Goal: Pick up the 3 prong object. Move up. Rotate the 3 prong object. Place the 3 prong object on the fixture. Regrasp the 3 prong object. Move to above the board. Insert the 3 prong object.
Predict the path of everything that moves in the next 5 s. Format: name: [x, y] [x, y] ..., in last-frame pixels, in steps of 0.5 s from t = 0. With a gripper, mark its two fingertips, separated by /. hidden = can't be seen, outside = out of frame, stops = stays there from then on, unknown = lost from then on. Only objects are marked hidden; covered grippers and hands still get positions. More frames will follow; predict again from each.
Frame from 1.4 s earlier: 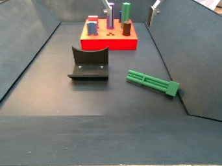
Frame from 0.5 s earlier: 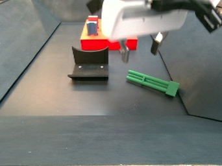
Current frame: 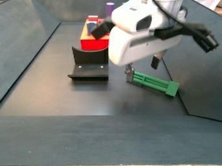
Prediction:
green three-prong object: [154, 83] [154, 83] [154, 83] [154, 84] [154, 86] [154, 88] [157, 82] [164, 65] [160, 64] [152, 68] [141, 69]
gripper: [131, 78]/[152, 69] [128, 84]/[145, 73] [126, 84]/[142, 72] [126, 87]/[141, 75] [131, 84]/[138, 79] [132, 85]/[139, 79] [133, 79]/[140, 74] [136, 63]/[144, 58] [136, 60]/[146, 56] [135, 58]/[147, 58] [135, 57]/[148, 59]

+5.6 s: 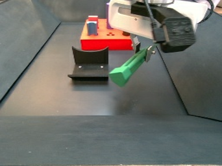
green three-prong object: [129, 67] [122, 64] [122, 59] [121, 54] [123, 50] [126, 48] [131, 46] [137, 46] [137, 51] [137, 63] [135, 67]
gripper: [135, 56]/[147, 60] [137, 55]/[146, 61] [138, 55]/[144, 62] [140, 54]/[142, 62] [143, 55]/[139, 61] [144, 55]/[137, 61] [146, 56]/[136, 60] [147, 57]/[135, 58] [147, 61]/[134, 62] [144, 74]/[133, 75] [150, 75]/[125, 76]

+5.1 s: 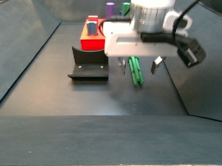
gripper: [150, 73]/[125, 73] [155, 57]/[126, 58] [156, 50]/[129, 53] [152, 48]/[131, 57] [148, 46]/[136, 59] [144, 45]/[141, 61] [139, 45]/[146, 61] [134, 46]/[152, 60] [131, 47]/[155, 59] [129, 49]/[157, 56] [128, 51]/[157, 54]

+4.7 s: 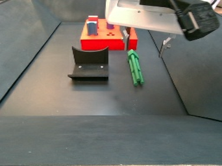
green three-prong object: [135, 67] [135, 67] [135, 67] [135, 67] [136, 63] [137, 57] [139, 44] [144, 23] [139, 10] [126, 5] [112, 2]
gripper: [128, 50]/[158, 55] [128, 52]/[157, 53] [127, 62]/[155, 62] [126, 74]/[151, 75] [131, 79]/[142, 80] [133, 69]/[145, 69] [134, 57]/[147, 58] [138, 38]/[152, 38] [133, 23]/[148, 24] [117, 16]/[132, 18] [104, 14]/[119, 16]

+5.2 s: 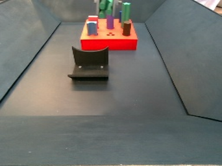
green three-prong object: [106, 2] [97, 6] [92, 9] [89, 18] [91, 40] [91, 50] stops
gripper: [98, 13]/[113, 15] [89, 22]/[104, 23] [81, 22]/[95, 21] [83, 34]/[96, 34] [84, 55]/[96, 55] [84, 68]/[95, 68] [76, 66]/[101, 66] [73, 50]/[100, 49] [70, 33]/[98, 32] outside outside

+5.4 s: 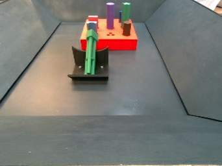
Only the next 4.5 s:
green three-prong object: [91, 52] [91, 52] [91, 52] [91, 52] [91, 52] [91, 52] [91, 49] [90, 42] [89, 34] [88, 30]
gripper: outside outside outside outside outside [76, 17]/[103, 14] [78, 35]/[103, 33] [80, 48]/[103, 46] [86, 42]/[96, 41] [84, 20]/[96, 20]

